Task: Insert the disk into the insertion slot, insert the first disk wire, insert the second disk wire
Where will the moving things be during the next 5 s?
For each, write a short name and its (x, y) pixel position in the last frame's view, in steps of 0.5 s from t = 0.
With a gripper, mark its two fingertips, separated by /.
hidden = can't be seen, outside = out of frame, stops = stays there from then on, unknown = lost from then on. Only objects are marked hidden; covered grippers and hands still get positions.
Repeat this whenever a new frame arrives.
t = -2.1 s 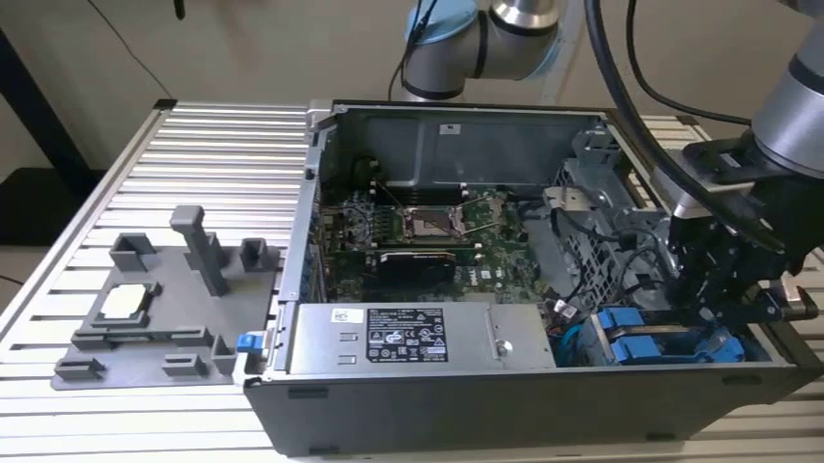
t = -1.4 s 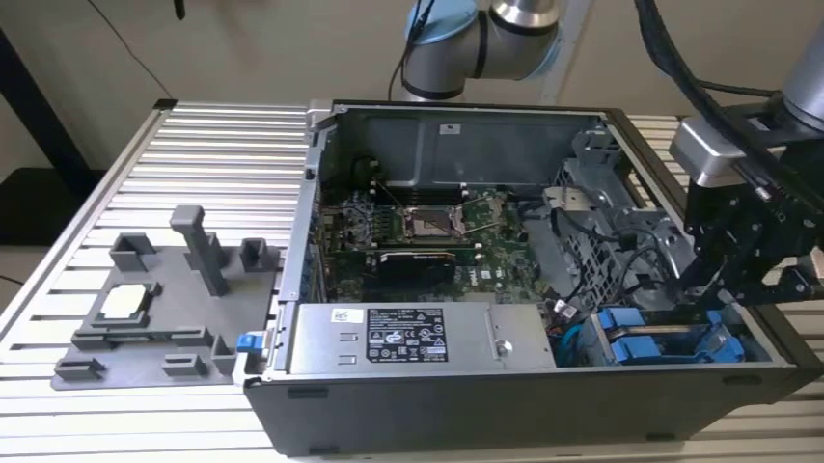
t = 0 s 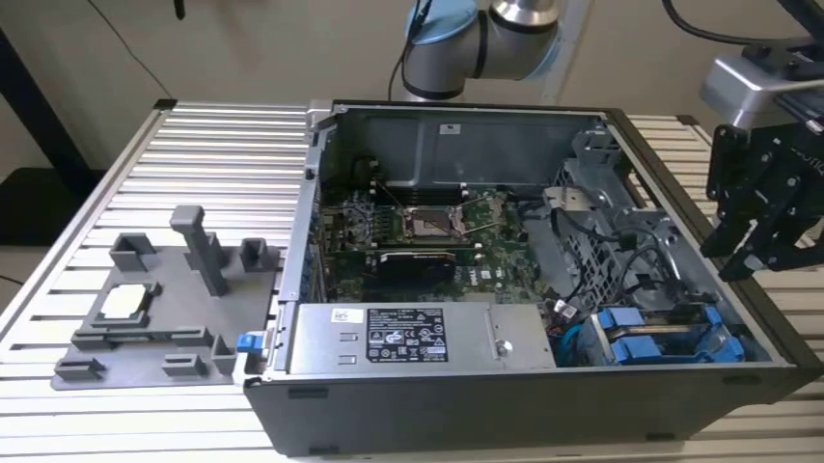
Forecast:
gripper: (716, 256)/(733, 278) (704, 241)/(720, 262) (693, 228)/(709, 248) (680, 225)/(694, 244) (664, 226)/(678, 245) (650, 227)/(663, 246) (637, 228)/(650, 247) (628, 230)/(641, 250) (620, 233)/(633, 252) stops

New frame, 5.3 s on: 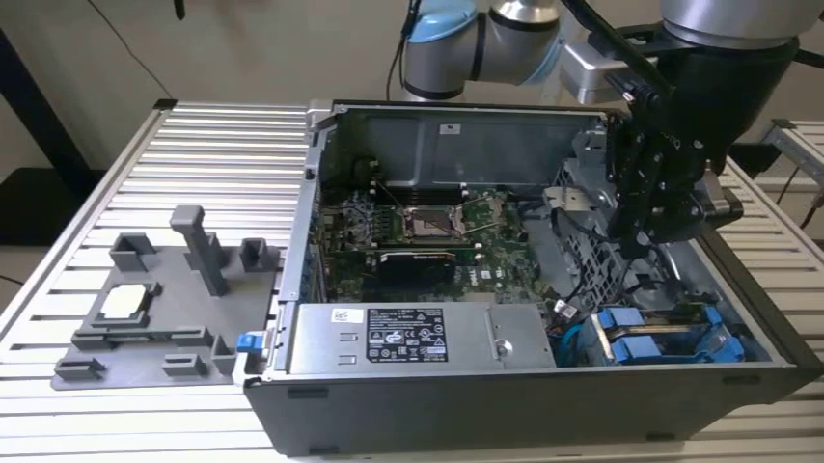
black disk cable with connector: (588, 233) (588, 233) (588, 233) (588, 233) (590, 234) (591, 235) (596, 240) (601, 244) (606, 249) (612, 252) (618, 254)
gripper: (619, 238)/(632, 257) (619, 238)/(632, 256) (623, 244)/(627, 250) (623, 245)/(627, 250) (623, 245)/(627, 250) (625, 247)/(628, 252) (632, 257)/(636, 262) (642, 268)/(646, 274) (654, 281)/(658, 287) (669, 293)/(674, 299) (686, 299)/(690, 305)

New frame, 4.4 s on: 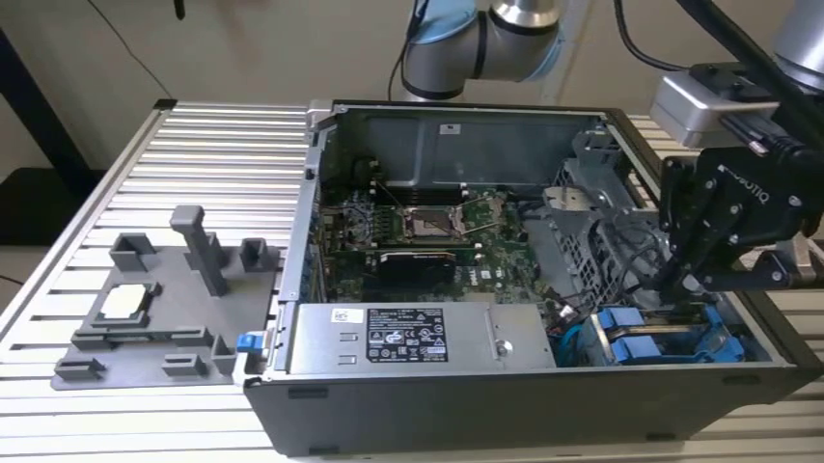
gripper: (666, 291)/(670, 297) (683, 298)/(688, 304) (687, 299)/(691, 305) (683, 292)/(687, 299) (673, 277)/(677, 283) (668, 266)/(671, 272) (669, 267)/(672, 273) (669, 271)/(672, 277) (670, 278)/(673, 284) (671, 287)/(675, 294) (671, 291)/(674, 298)

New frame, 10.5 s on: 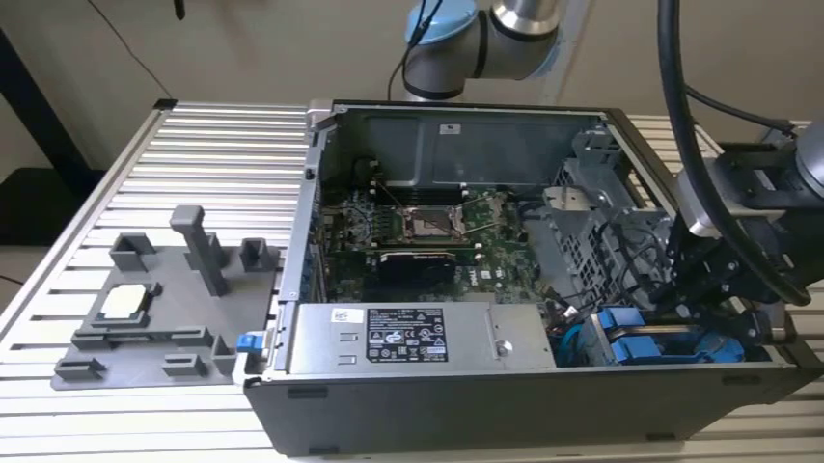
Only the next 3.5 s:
gripper: (663, 305)/(666, 312) (662, 300)/(668, 315) (665, 297)/(671, 312) (670, 291)/(676, 307) (680, 280)/(687, 295) (682, 277)/(689, 292) (689, 291)/(690, 291) (692, 296)/(692, 297)

